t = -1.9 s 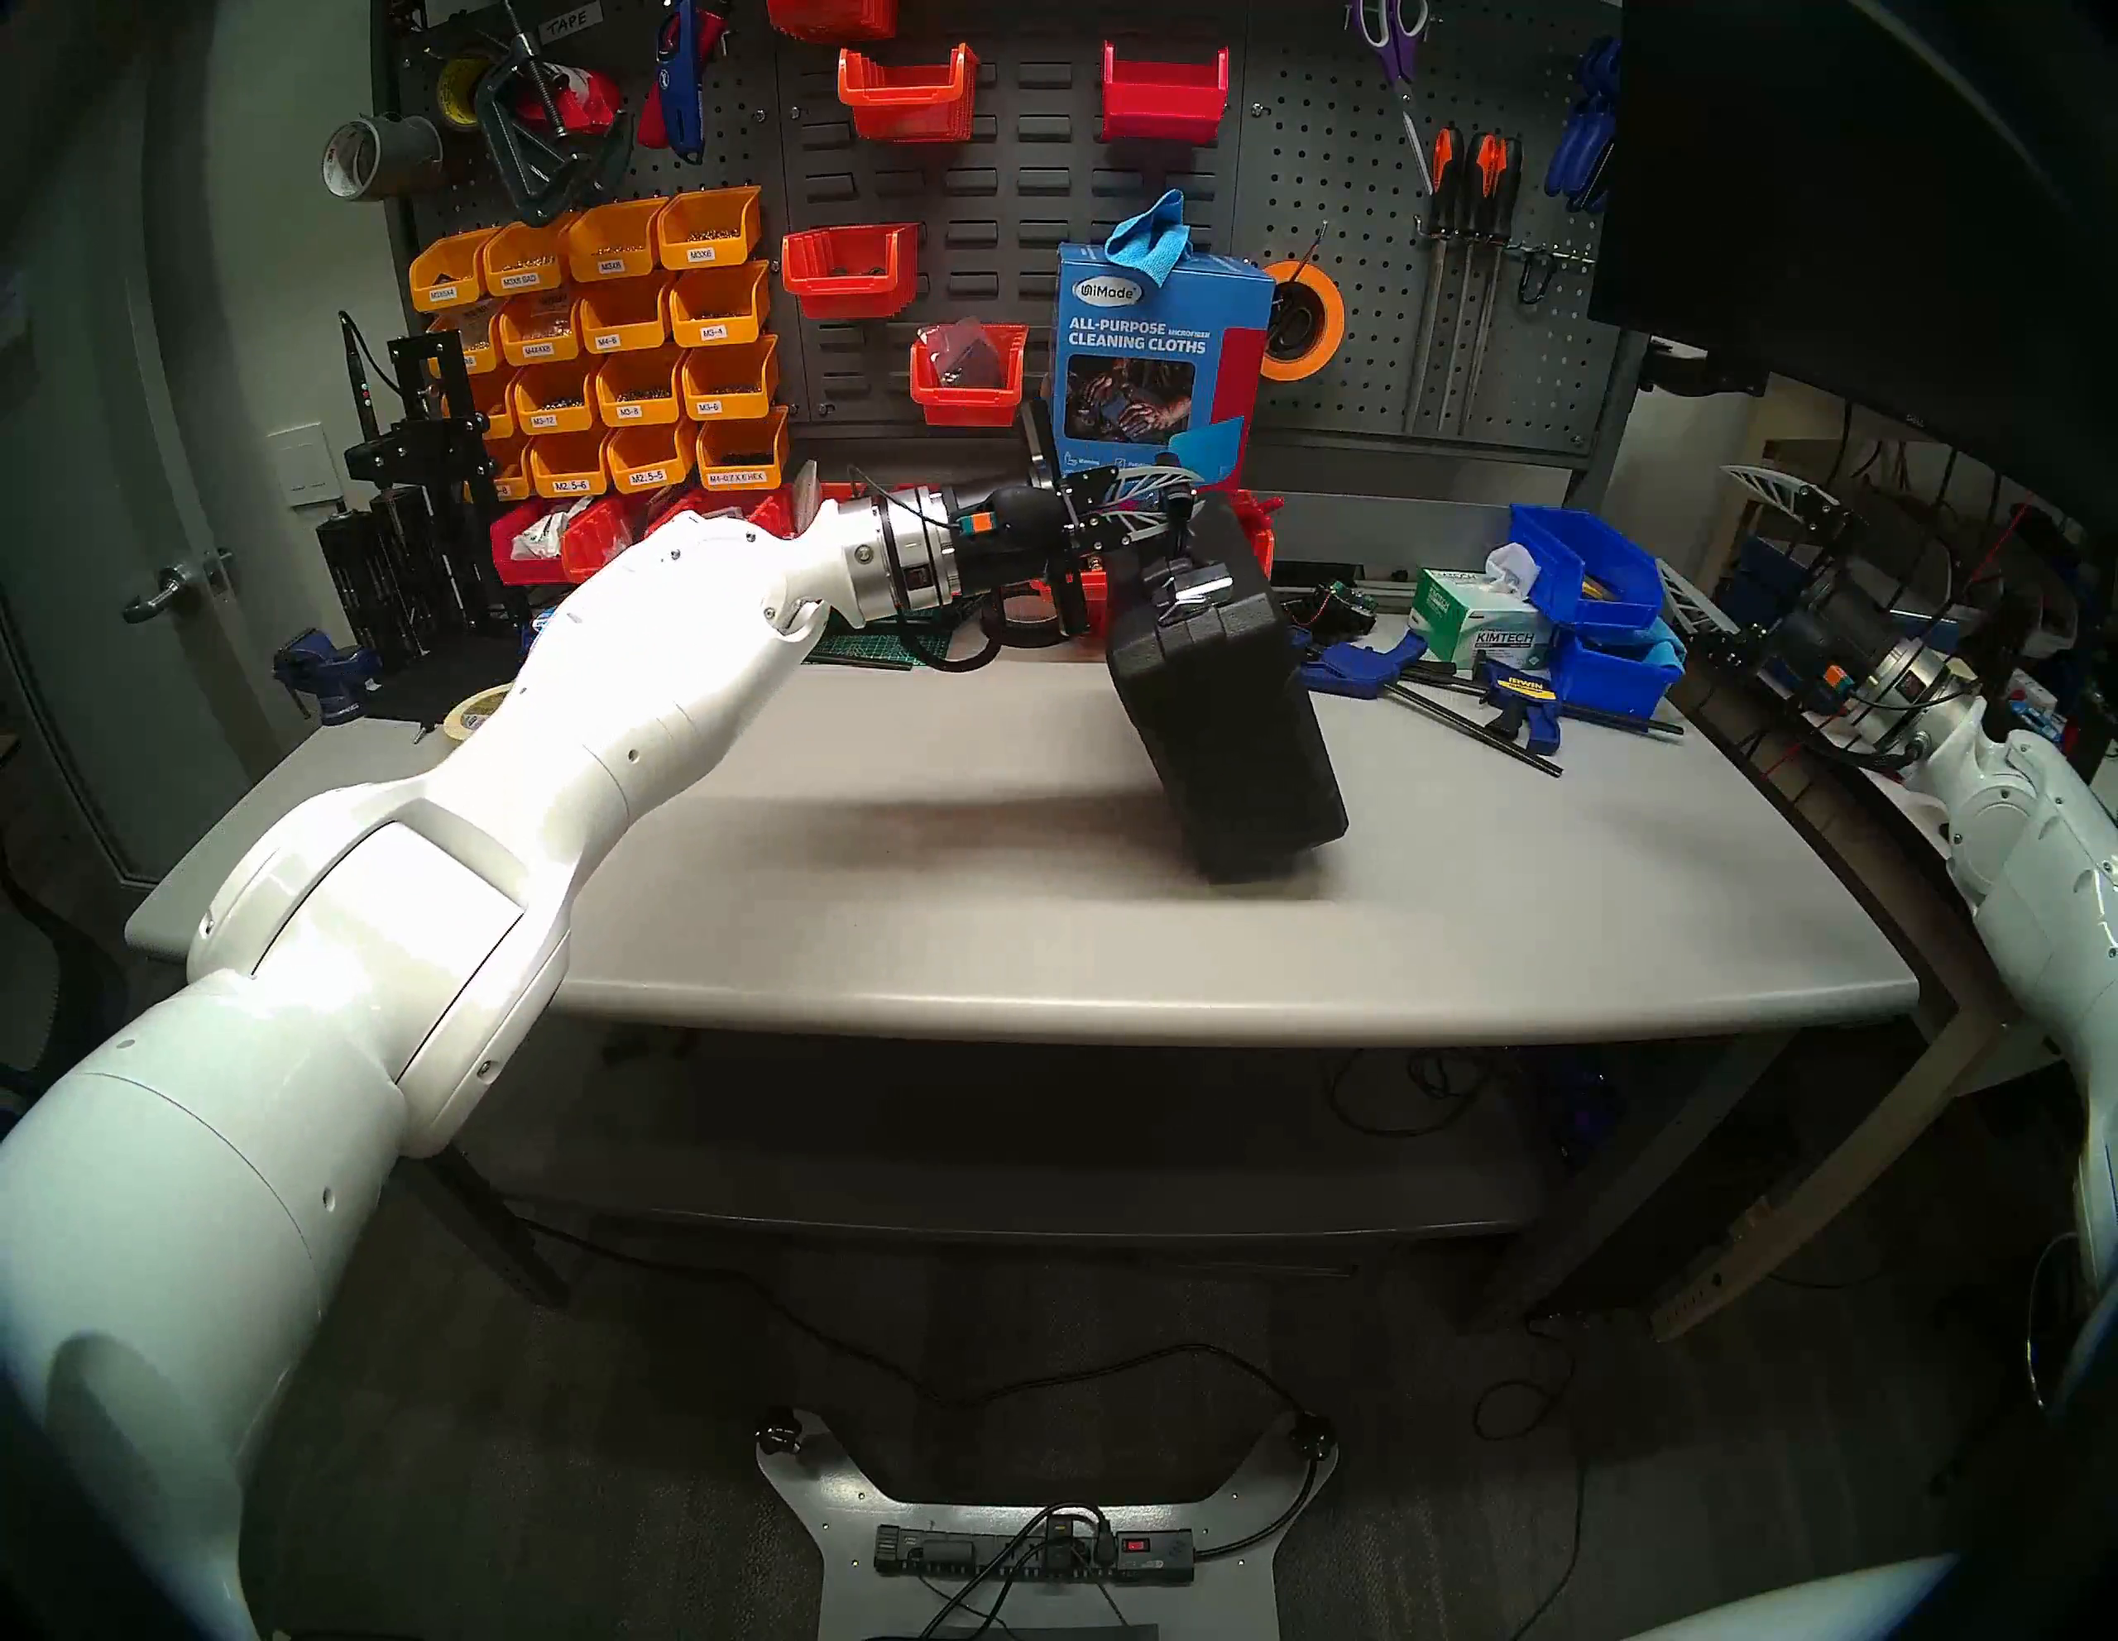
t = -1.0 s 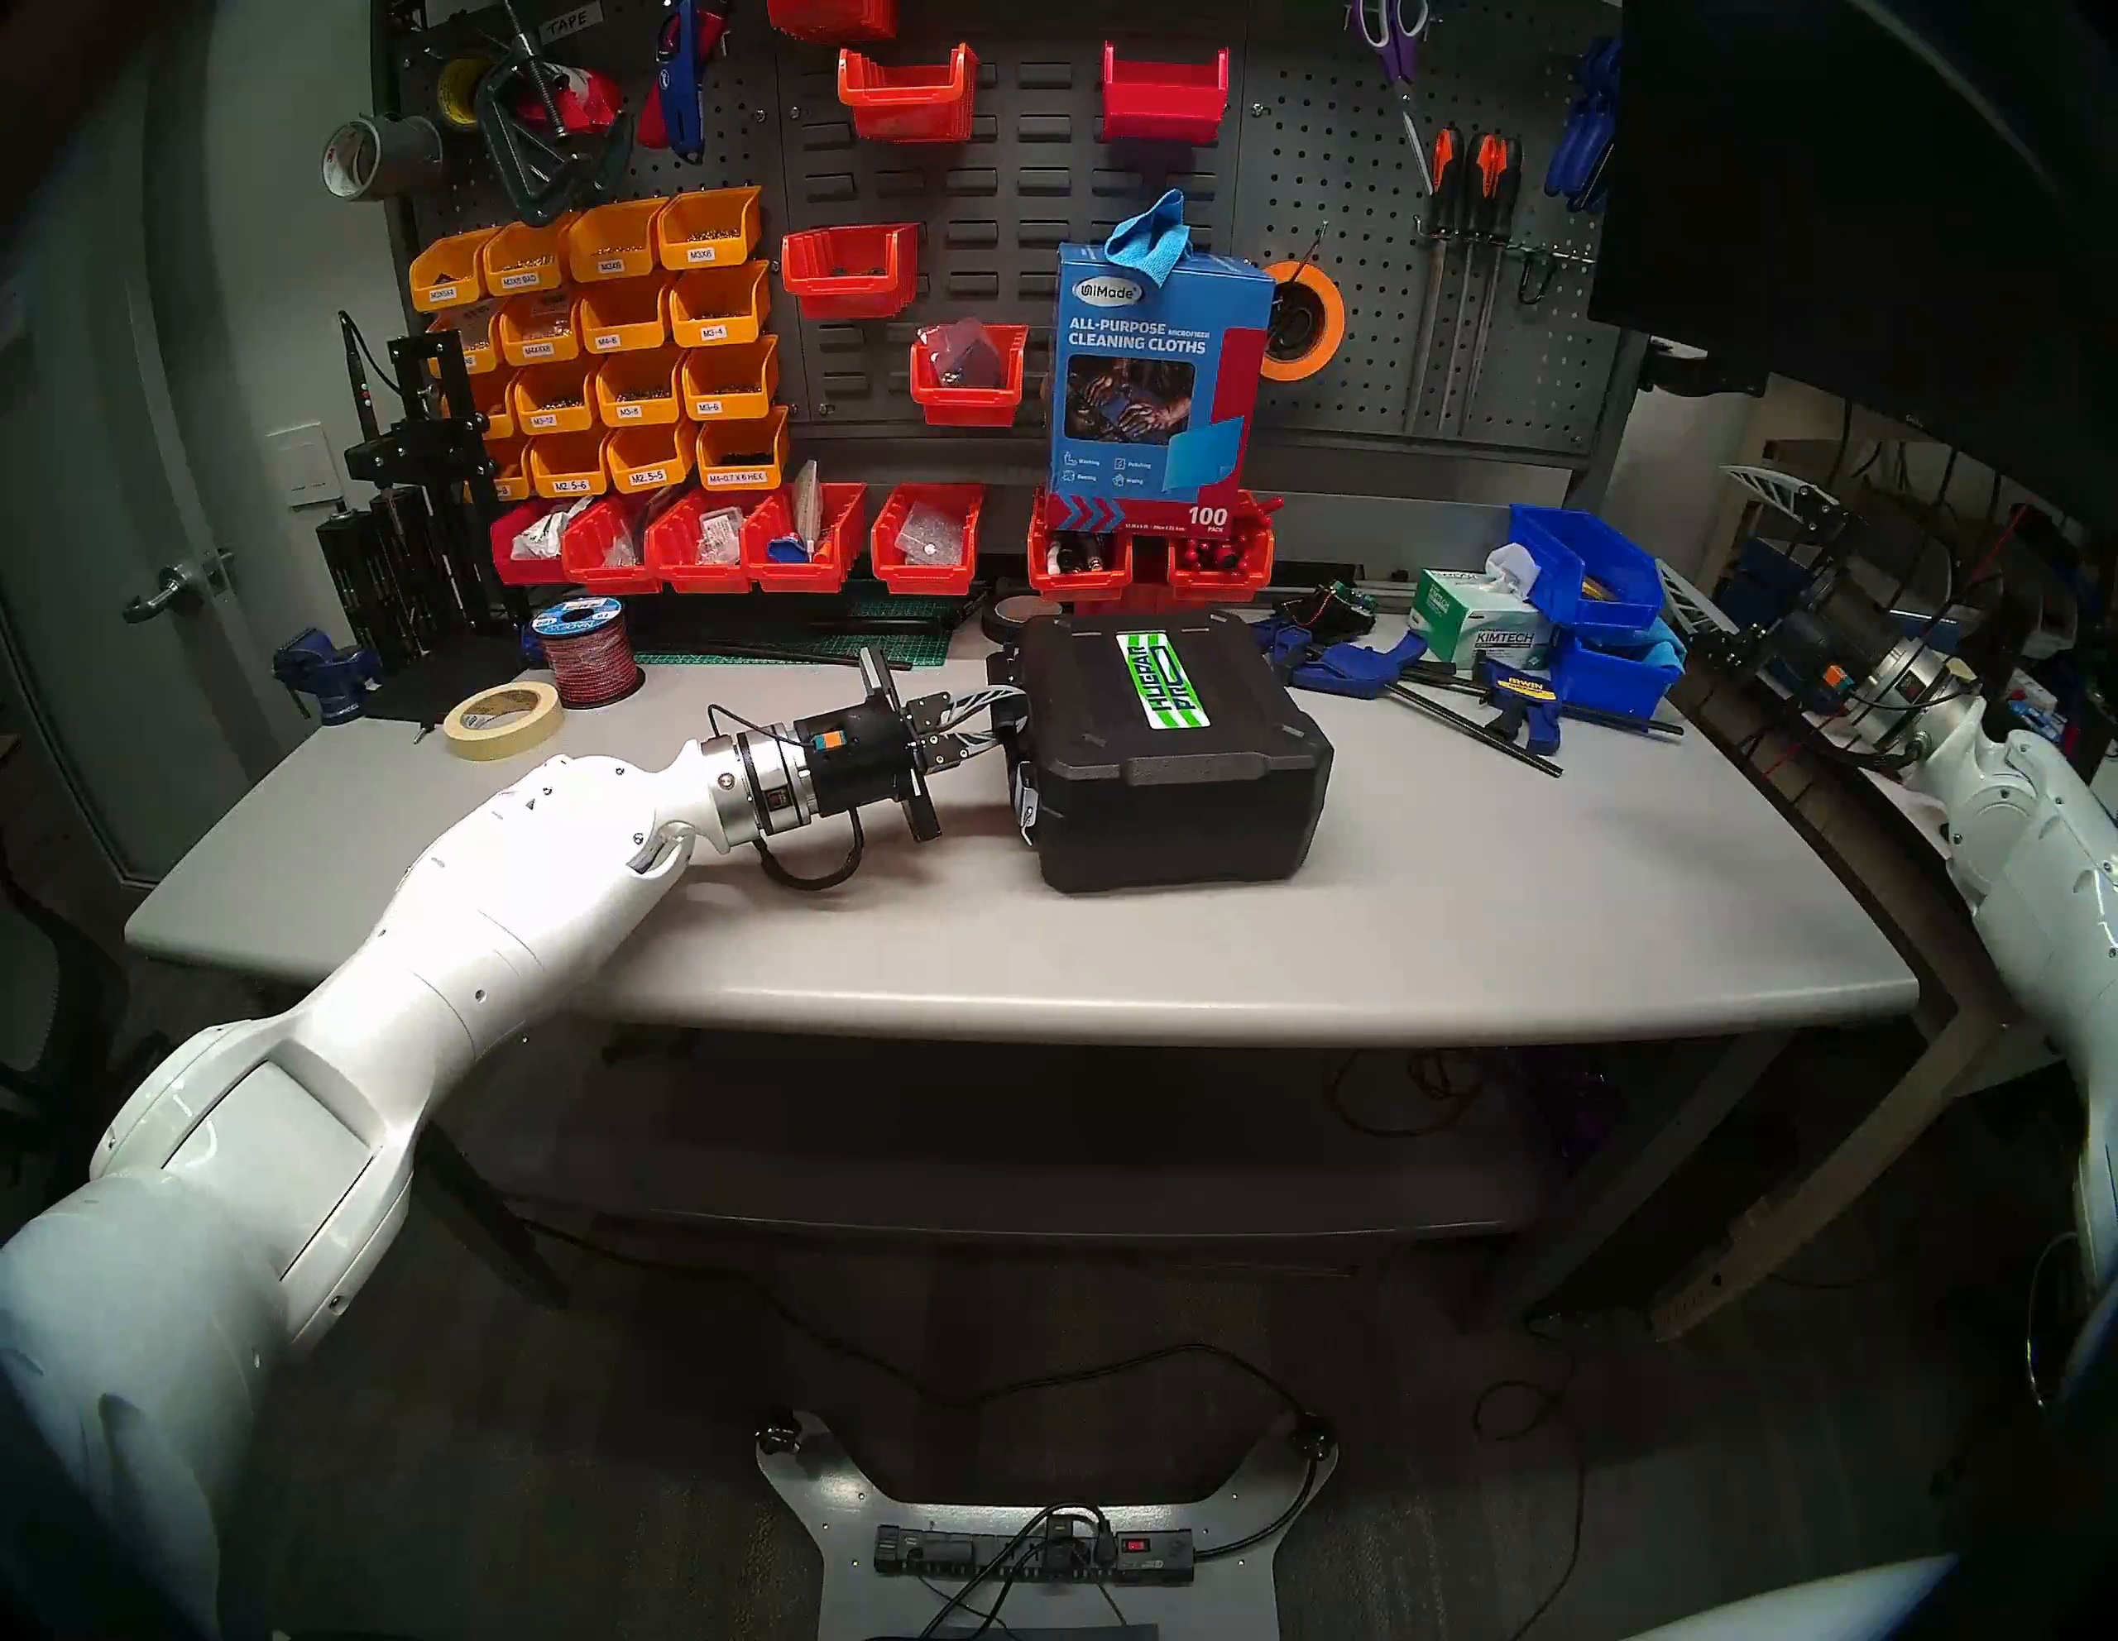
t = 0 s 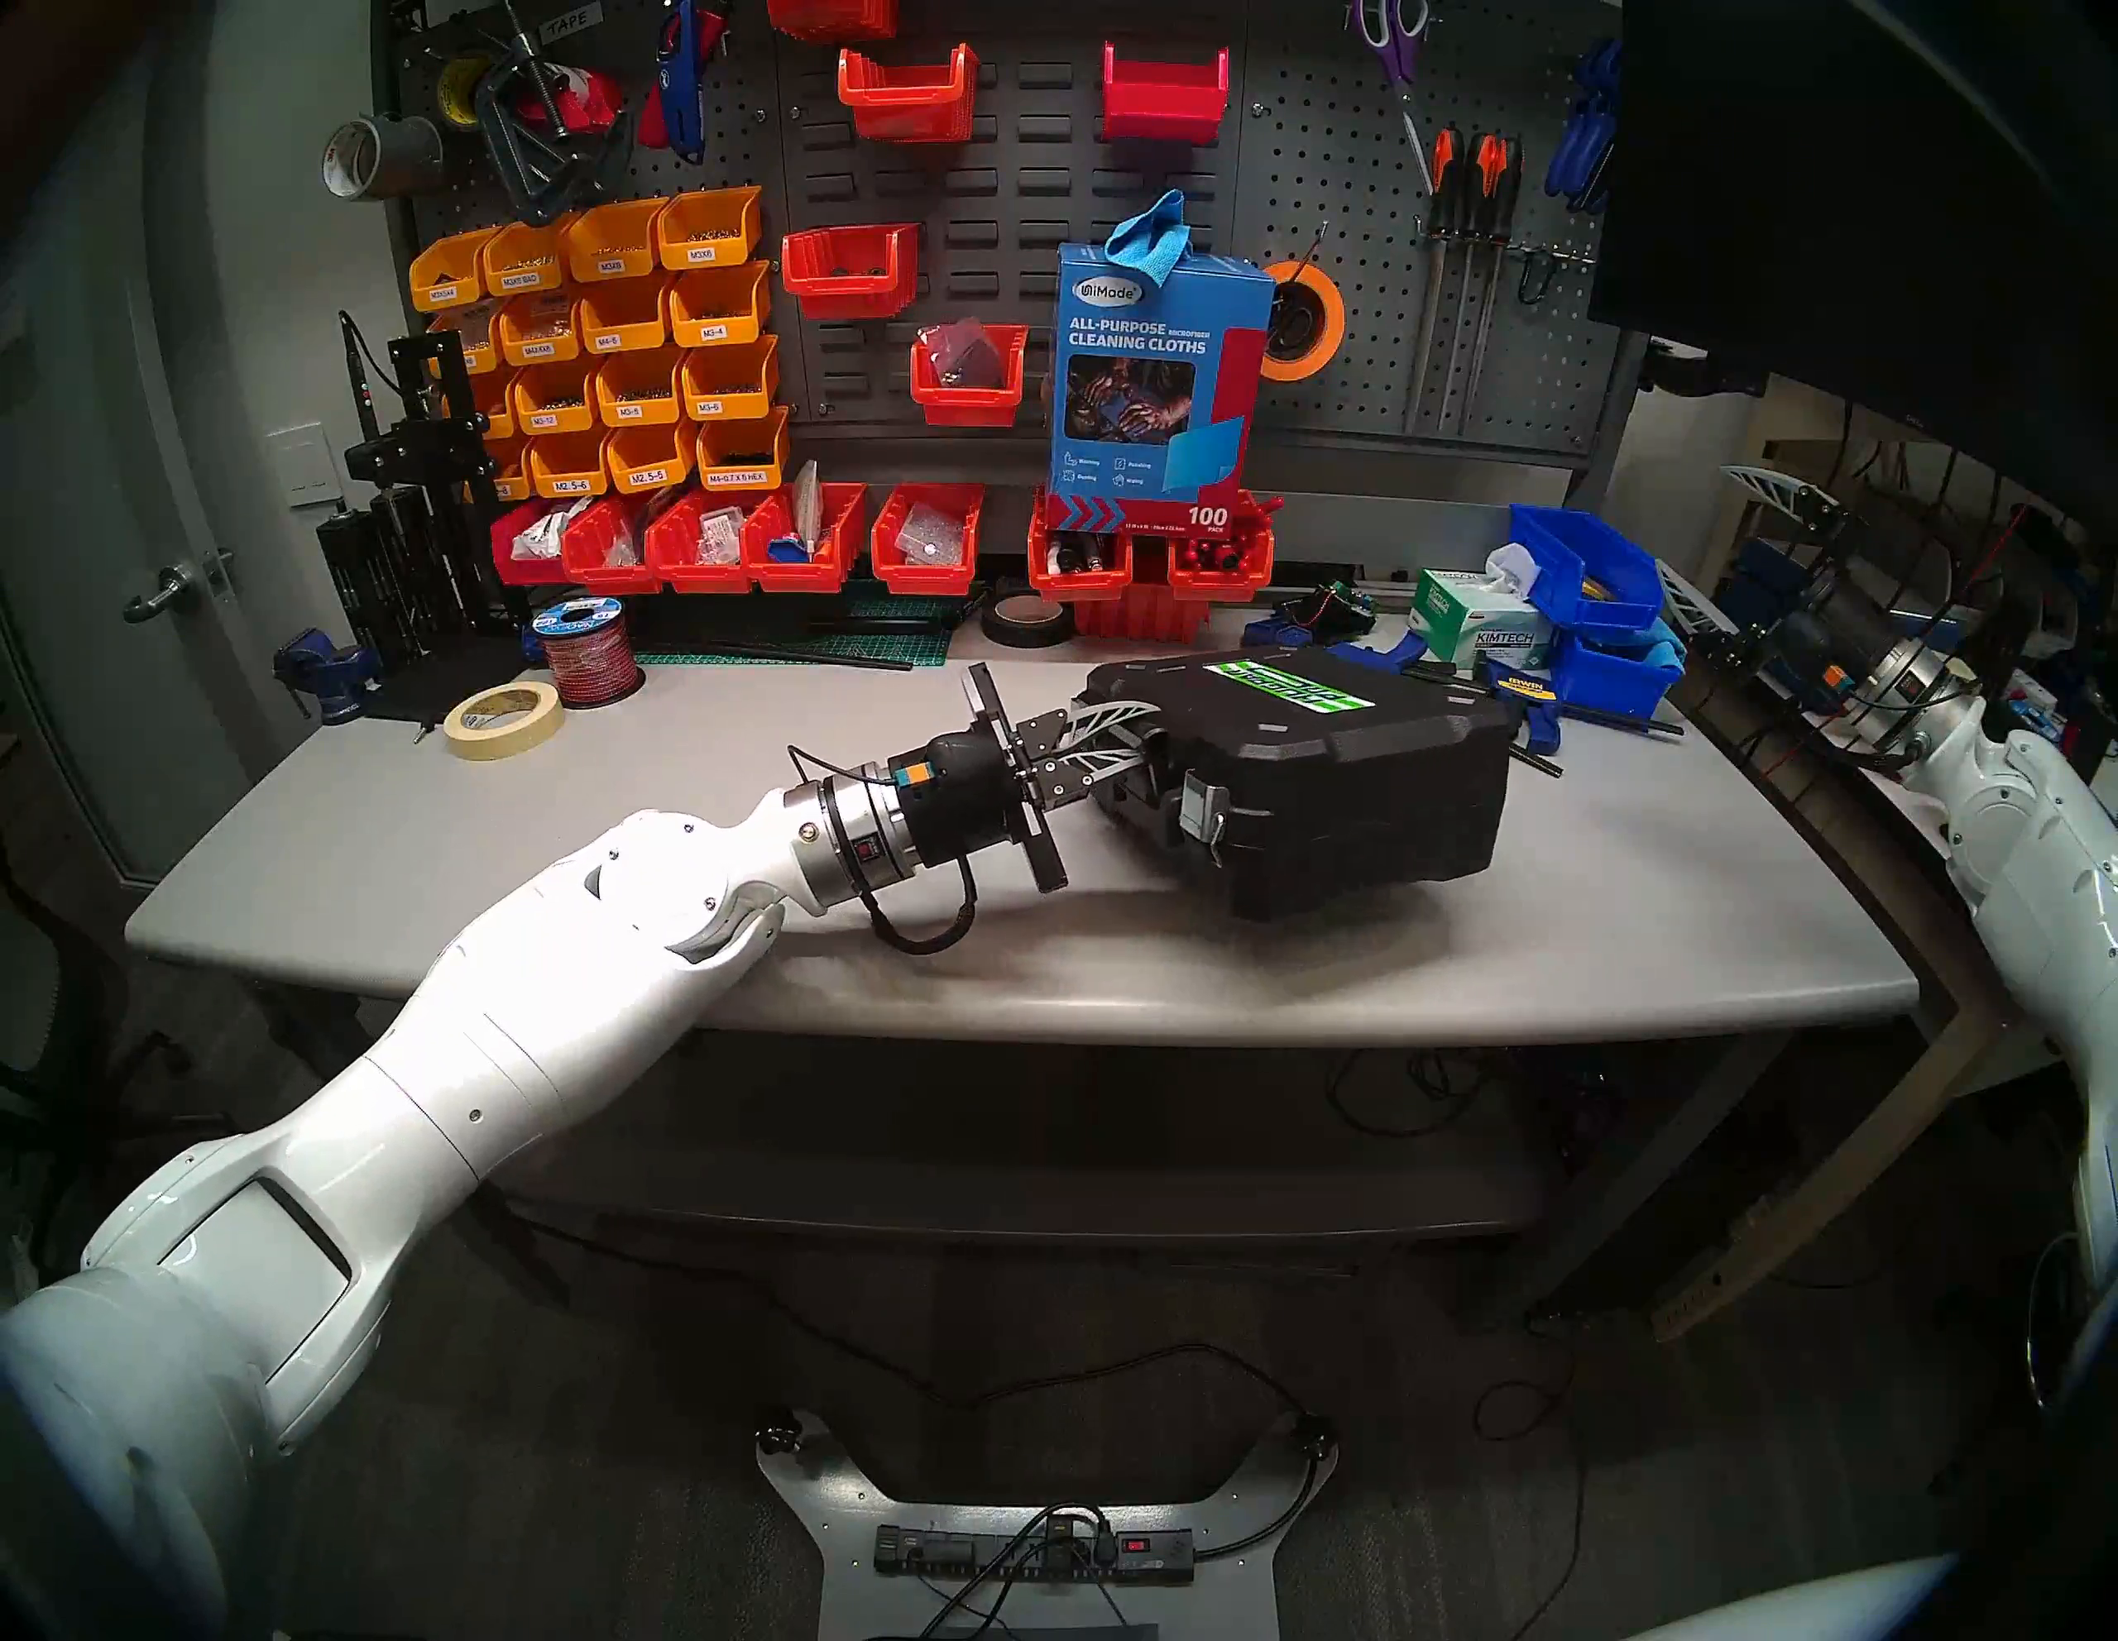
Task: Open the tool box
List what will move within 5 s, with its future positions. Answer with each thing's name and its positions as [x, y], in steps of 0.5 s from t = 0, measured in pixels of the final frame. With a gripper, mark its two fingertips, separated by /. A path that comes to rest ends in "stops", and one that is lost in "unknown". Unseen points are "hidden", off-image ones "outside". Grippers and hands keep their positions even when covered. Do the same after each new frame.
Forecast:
black tool box: [1294, 784] [1364, 804] [1347, 817] [1456, 794] stops
robot's left gripper: [1102, 734]/[1105, 742] [1160, 767]/[1163, 775] [1139, 788]/[1143, 796] [1150, 801]/[1152, 805] [1128, 770]/[1130, 773] [1000, 730]/[1003, 733] [880, 709]/[883, 711] [767, 680]/[824, 718] [753, 672]/[829, 720] stops
robot's right gripper: [1779, 505]/[1711, 592] [1779, 505]/[1711, 592] [1779, 505]/[1711, 592] [1779, 505]/[1711, 592] [1779, 505]/[1711, 592] [1778, 506]/[1711, 593] [1777, 507]/[1710, 595] [1777, 508]/[1710, 595] [1778, 509]/[1711, 596] [1679, 477]/[1622, 572] [1591, 466]/[1548, 568]

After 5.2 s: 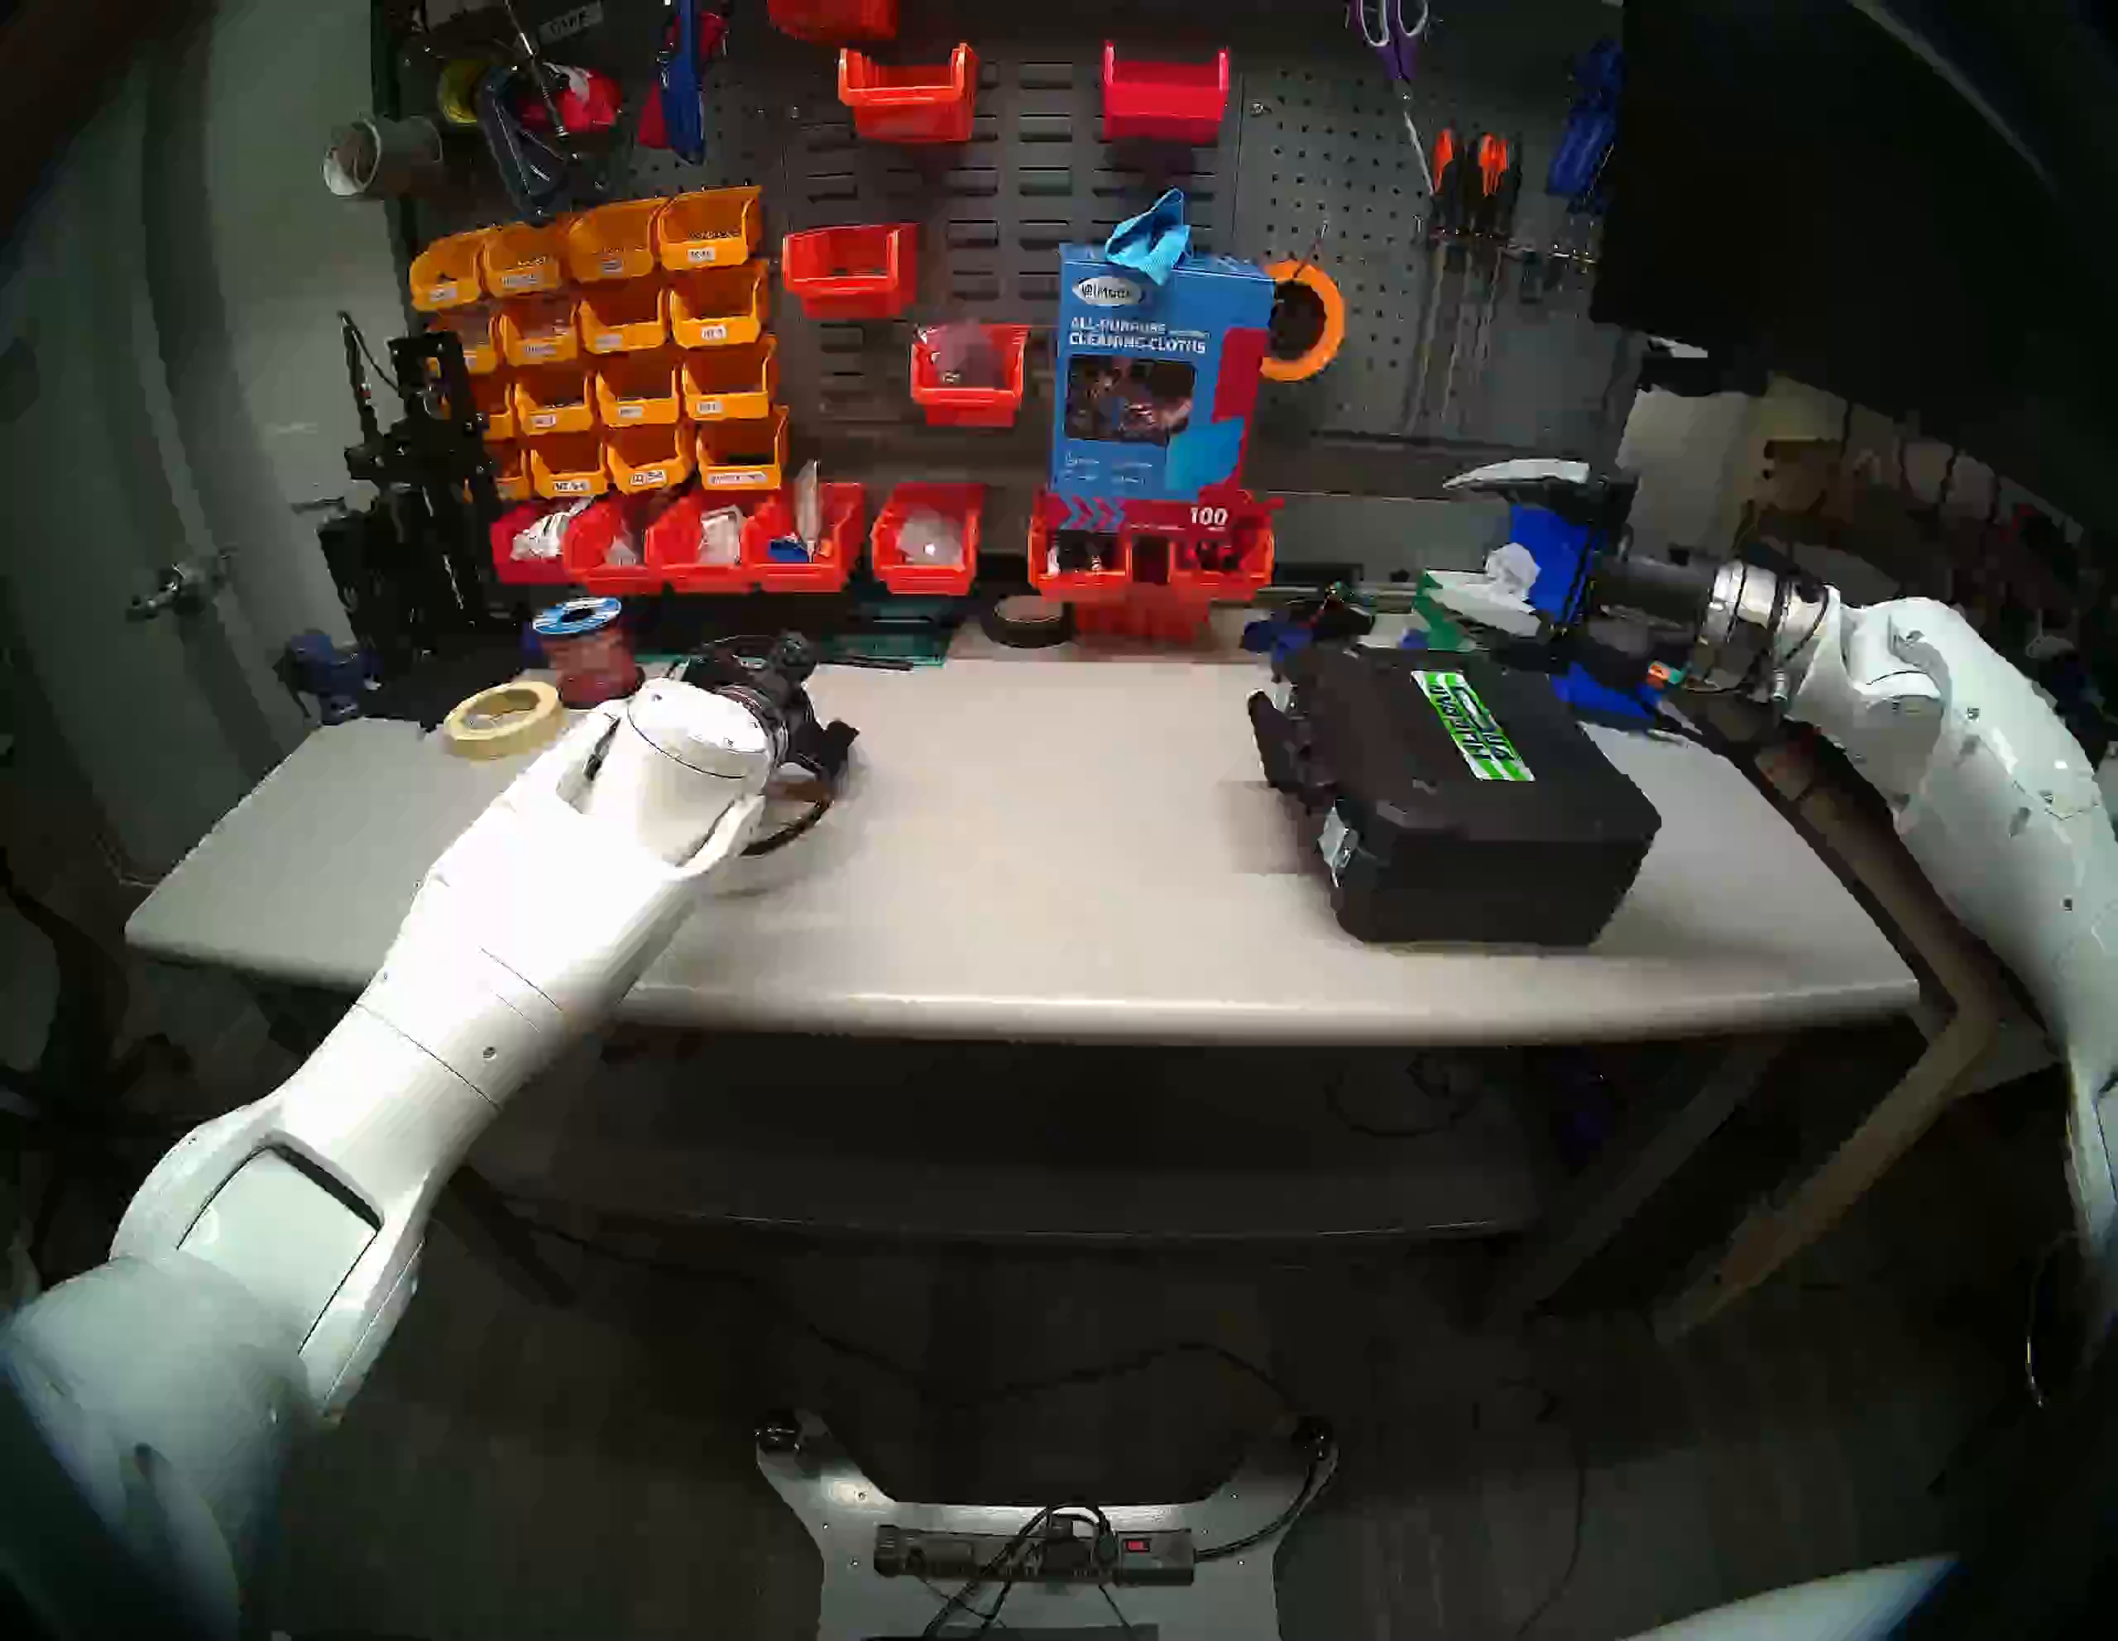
robot's right gripper: [1518, 503]/[1489, 605] [1467, 546]/[1464, 637] [1434, 520]/[1442, 603] [1368, 575]/[1390, 645] [1334, 593]/[1366, 651] [1318, 657]/[1360, 702] [1311, 666]/[1356, 702] [1326, 676]/[1374, 704] [1335, 685]/[1388, 704] [1332, 698]/[1389, 704] [1304, 726]/[1365, 714]

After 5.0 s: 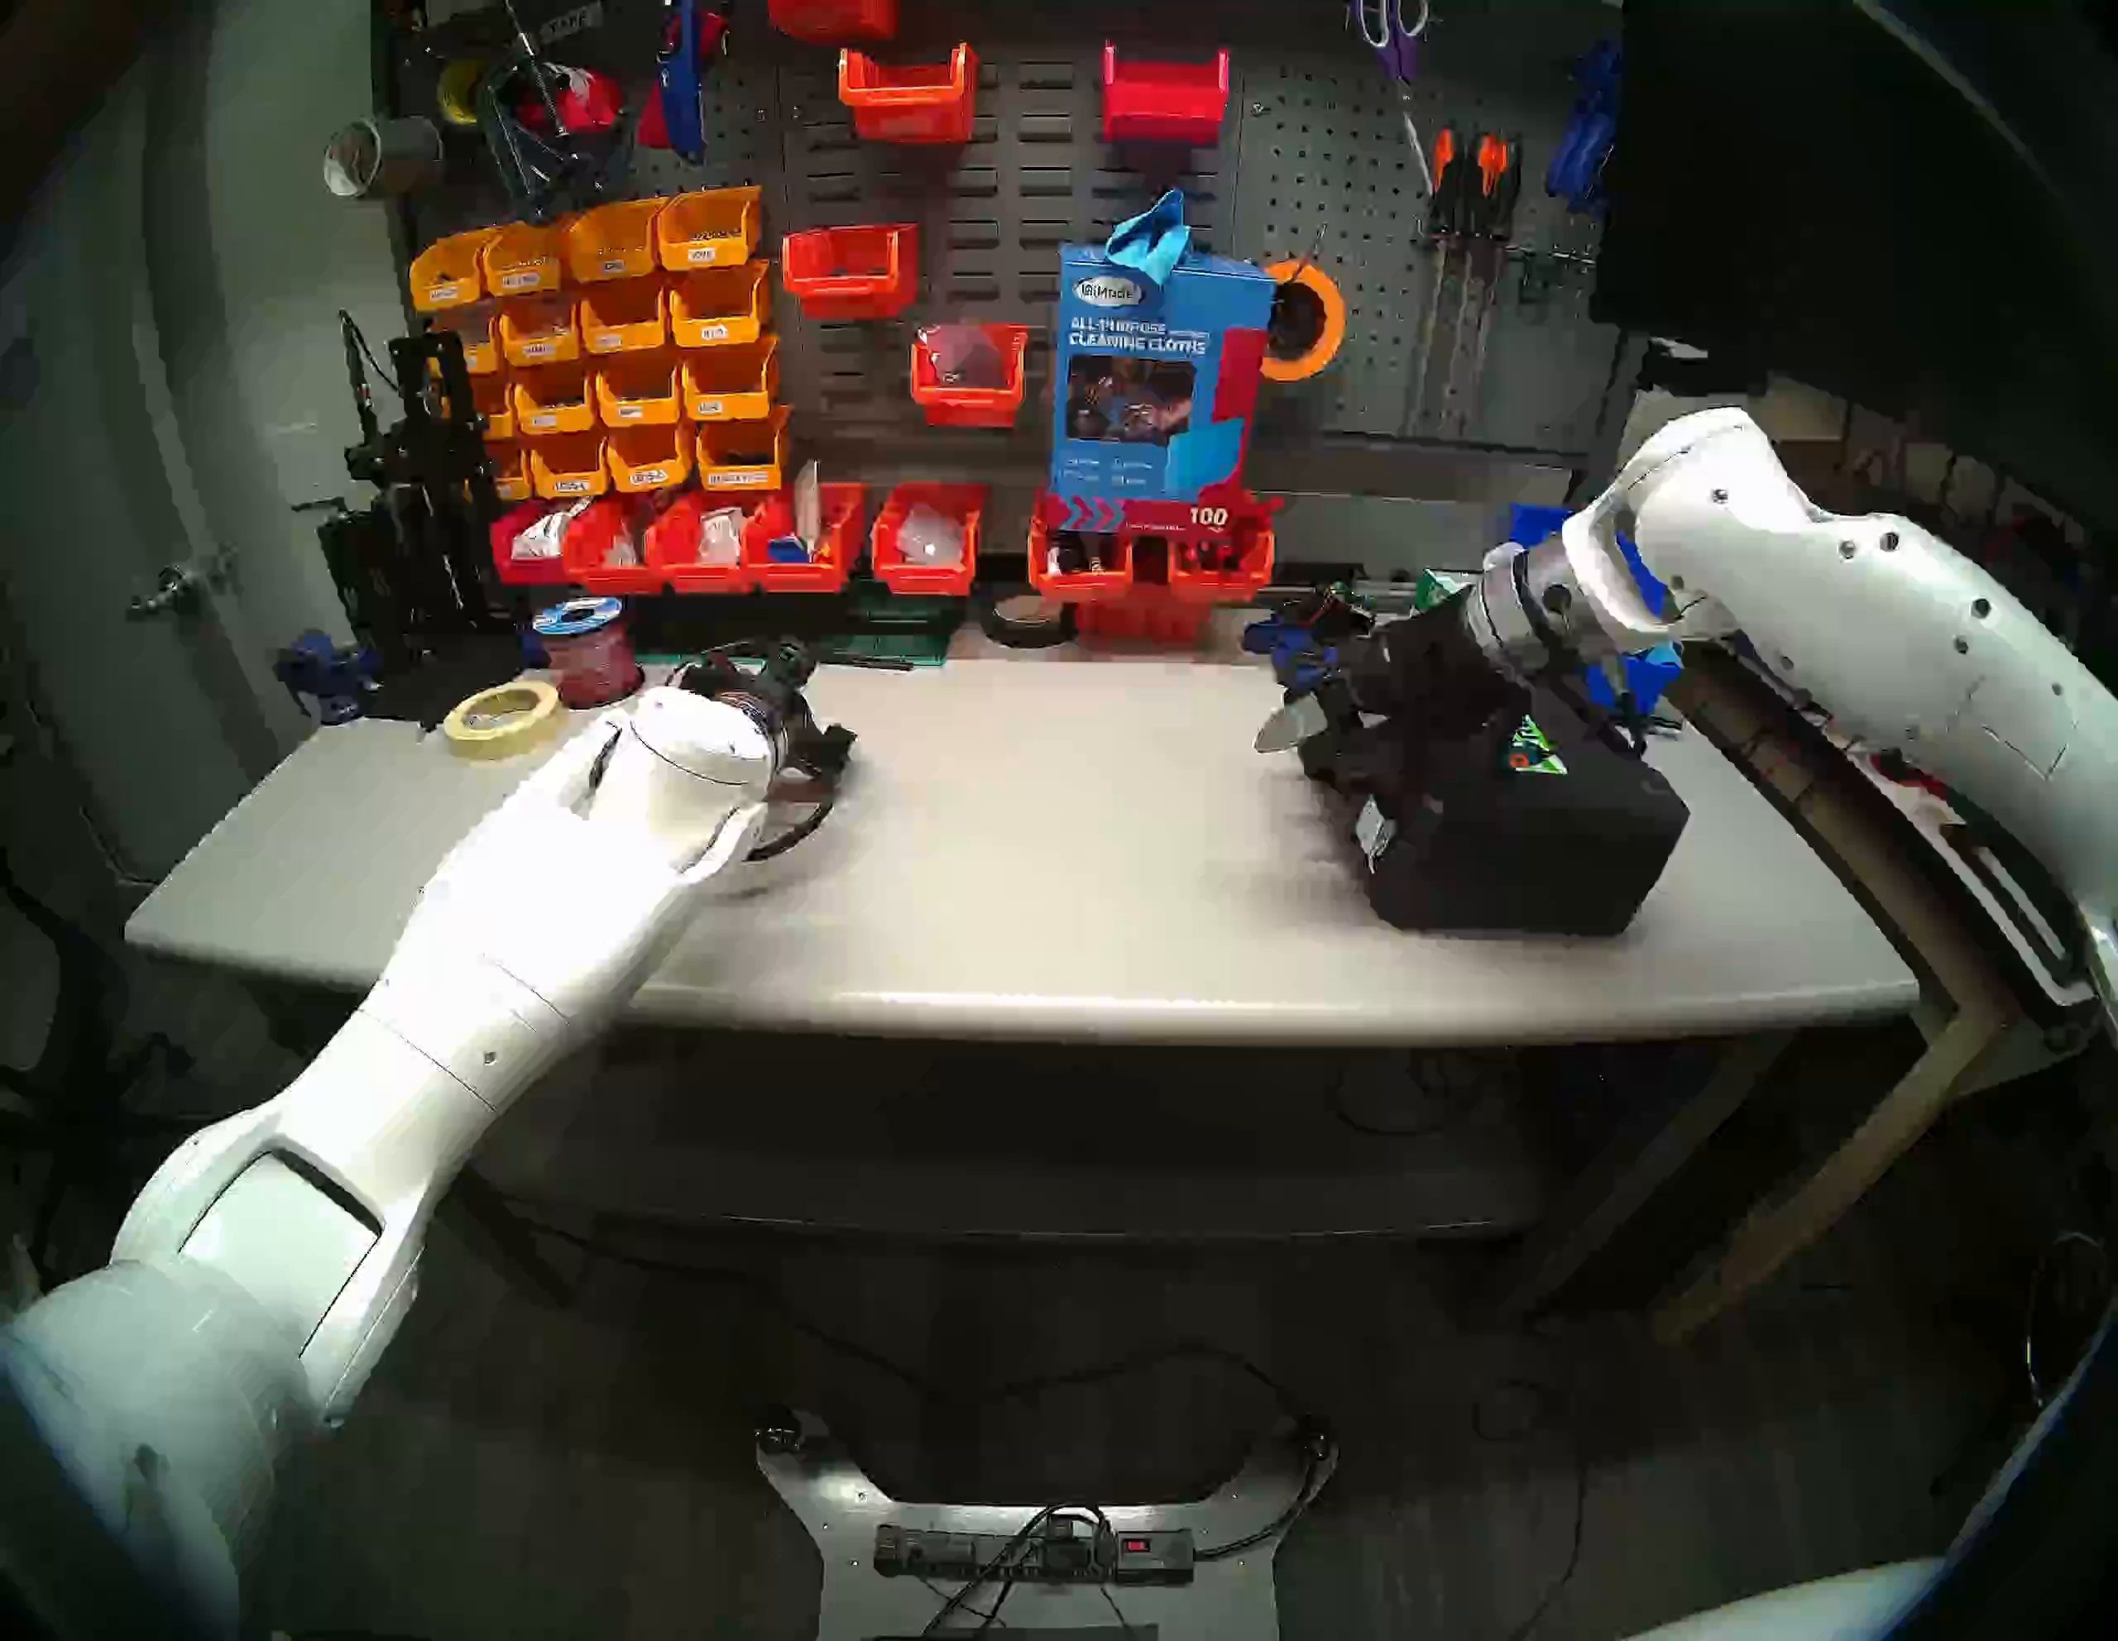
black tool box: [1499, 784] [1491, 781] [1489, 781] [1495, 783] [1493, 781] [1501, 783] [1544, 792] [1594, 803] [1612, 813] [1506, 814] [1372, 825]
robot's right gripper: [1304, 726]/[1365, 714] [1294, 746]/[1355, 716] [1294, 763]/[1354, 721] [1317, 770]/[1345, 744] [1325, 776]/[1335, 764] [1340, 787]/[1343, 781] [1375, 801]/[1377, 798] [1454, 813]/[1455, 811] [1465, 820]/[1466, 817] [1346, 834]/[1347, 831] [1236, 874]/[1236, 871]

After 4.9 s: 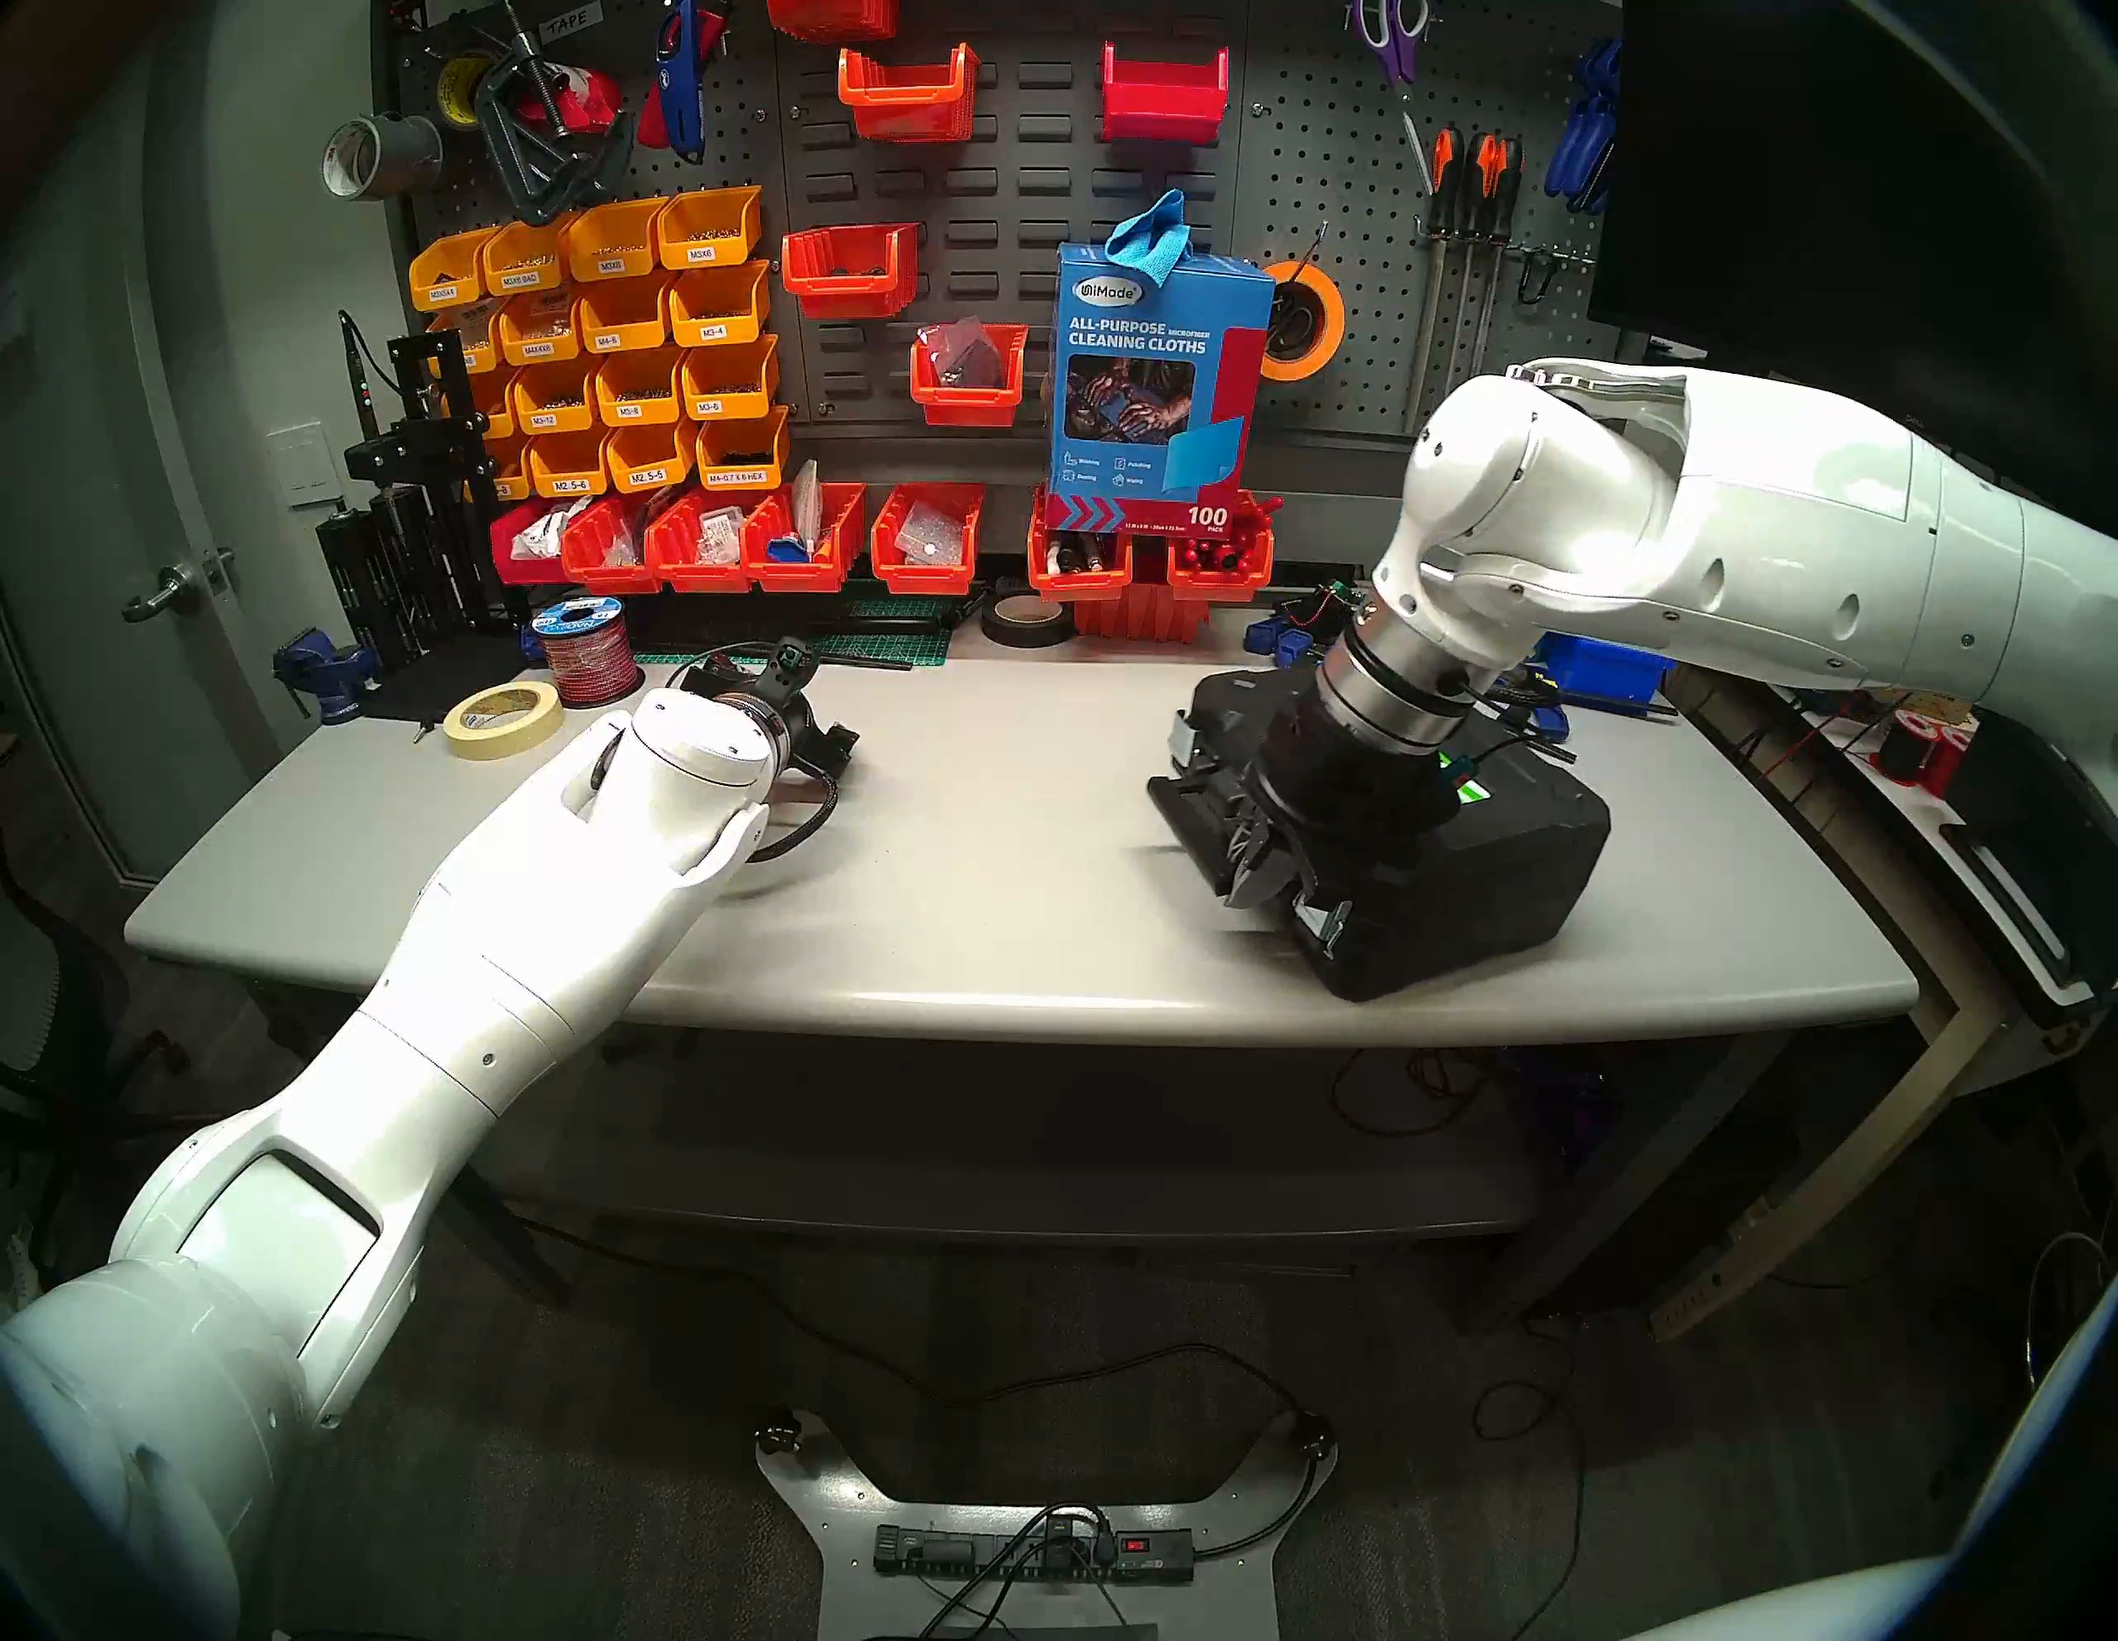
black tool box: [1390, 827] [1299, 815] [1248, 785] [1309, 736] [1376, 735] [1356, 753] [1304, 760] [1199, 766] [1160, 773] [1163, 768] [1173, 759]
robot's right gripper: [1256, 864]/[1255, 861] [1191, 913]/[1189, 910] [1221, 936]/[1218, 934] [1360, 893]/[1357, 891] [1422, 874]/[1419, 873] [1353, 841]/[1350, 839] [1290, 817]/[1287, 816] [1218, 833]/[1215, 831] [1203, 857]/[1200, 855] [1267, 846]/[1248, 840] [1301, 817]/[1187, 773]

